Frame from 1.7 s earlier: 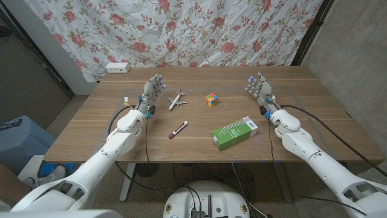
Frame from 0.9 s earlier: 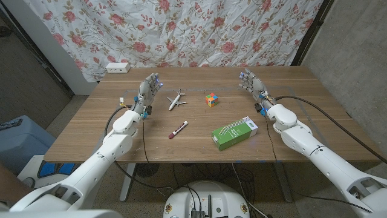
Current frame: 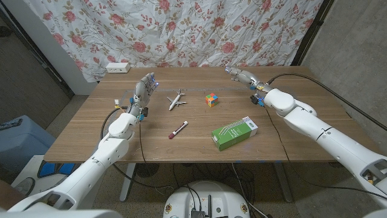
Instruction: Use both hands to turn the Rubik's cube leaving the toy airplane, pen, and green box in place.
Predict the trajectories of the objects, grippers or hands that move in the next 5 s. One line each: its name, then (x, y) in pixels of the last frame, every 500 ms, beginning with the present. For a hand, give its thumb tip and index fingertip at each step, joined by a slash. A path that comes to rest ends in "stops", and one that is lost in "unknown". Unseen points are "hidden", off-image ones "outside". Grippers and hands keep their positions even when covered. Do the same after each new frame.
left robot hand: (151, 75)/(154, 73) (151, 77)/(153, 75) (150, 79)/(152, 77) (150, 82)/(152, 79) (149, 85)/(151, 82) (147, 87)/(149, 85) (146, 89)/(148, 87) (146, 91)/(149, 89) (147, 92)/(149, 90) stops
right robot hand: (231, 78)/(226, 68) (225, 80)/(221, 70) (218, 82)/(216, 71) (213, 85)/(212, 73) (213, 88)/(208, 76) (214, 91)/(207, 79) (216, 94)/(206, 83) (216, 97)/(205, 86) (217, 100)/(204, 90) (217, 101)/(205, 91) (218, 102)/(205, 93)

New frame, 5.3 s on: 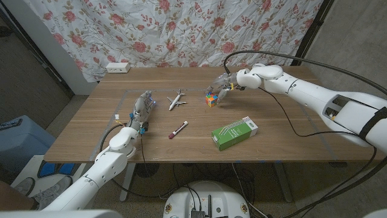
Rubik's cube: (212, 100) (212, 100) (211, 100) (211, 100) (211, 100) (211, 99) (210, 96) (208, 93) (207, 90) (206, 87) (206, 83)
left robot hand: (149, 93)/(151, 91) (150, 93)/(152, 91) (151, 93)/(153, 91) (152, 93)/(154, 91) (152, 93)/(155, 92) (153, 93)/(155, 91) (153, 90)/(156, 88) (153, 87)/(156, 85) (154, 84)/(157, 82) (157, 80)/(159, 78) (160, 77)/(162, 74)
right robot hand: (218, 102)/(206, 94) (216, 101)/(206, 94) (216, 100)/(207, 94) (215, 99)/(207, 94) (215, 99)/(207, 93) (215, 97)/(207, 92) (213, 96)/(206, 89) (212, 94)/(206, 86) (210, 91)/(205, 83) (209, 88)/(206, 79) (209, 85)/(208, 76)

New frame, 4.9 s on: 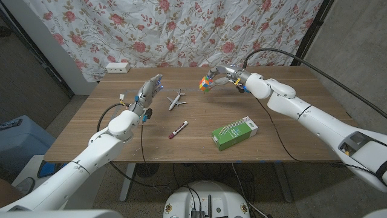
Rubik's cube: (206, 84) (206, 81) (205, 78) (205, 77) (204, 77) (203, 78) (202, 78) stops
left robot hand: (159, 78)/(161, 75) (163, 74)/(165, 72) (168, 72)/(170, 69) (175, 72)/(175, 68) (183, 71)/(180, 67) (188, 72)/(182, 67) (192, 73)/(186, 68) (195, 74)/(190, 69) (197, 76)/(192, 71) stops
right robot hand: (209, 86)/(207, 76) (209, 83)/(209, 74) (210, 81)/(210, 72) (208, 81)/(209, 72) (207, 81)/(209, 71) (206, 82)/(208, 72) (205, 81)/(208, 72) (203, 80)/(206, 71) stops

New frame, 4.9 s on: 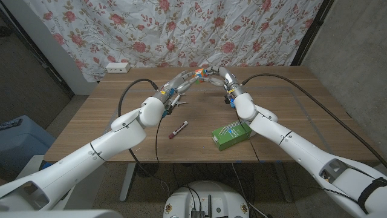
Rubik's cube: (200, 76) (201, 76) (203, 75) (203, 74) (203, 74) (203, 73) (202, 72) (203, 72) (204, 72) (206, 73) (208, 74)
left robot hand: (198, 77)/(194, 73) (200, 77)/(195, 73) (201, 78)/(197, 73) (202, 78)/(198, 74) (202, 79)/(198, 74) (202, 79)/(199, 75) (202, 80)/(199, 76) (203, 80)/(200, 77) (201, 78)/(198, 76) (198, 76)/(195, 74) (192, 73)/(189, 71)
right robot hand: (201, 79)/(205, 70) (203, 79)/(206, 70) (204, 78)/(207, 70) (205, 77)/(209, 69) (204, 76)/(209, 69) (203, 75)/(209, 68) (203, 74)/(208, 68) (204, 74)/(209, 68) (205, 74)/(210, 69) (207, 75)/(212, 69) (209, 75)/(214, 69)

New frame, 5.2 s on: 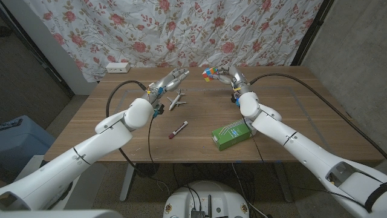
Rubik's cube: (209, 74) (211, 75) (212, 77) (213, 78) (214, 80) (214, 84) (214, 87) (213, 91) (213, 95) (214, 98) (214, 100)
left robot hand: (189, 71)/(186, 69) (179, 69)/(177, 67) (172, 68)/(170, 67) (165, 67)/(166, 66) (158, 66)/(161, 65) (152, 67)/(156, 67) (145, 68)/(151, 68) (140, 70)/(147, 70) (139, 72)/(146, 73) (138, 75)/(145, 76) (138, 76)/(145, 78)
right robot hand: (210, 76)/(215, 70) (212, 77)/(216, 70) (213, 78)/(216, 71) (215, 80)/(217, 73) (217, 82)/(217, 74) (217, 84)/(216, 77) (217, 87)/(215, 80) (216, 90)/(214, 84) (215, 93)/(213, 87) (215, 96)/(213, 90) (214, 97)/(212, 90)

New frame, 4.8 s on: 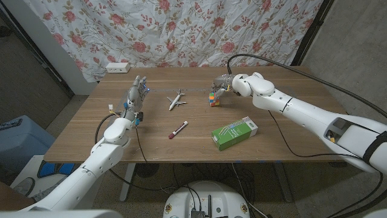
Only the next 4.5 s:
right robot hand: (215, 97)/(213, 90) (213, 98)/(211, 90) (212, 99)/(209, 90) (210, 99)/(207, 90) (208, 100)/(206, 90) (204, 98)/(206, 87) (205, 92)/(208, 83) (207, 86)/(212, 80) (213, 81)/(218, 78) (218, 78)/(222, 76)

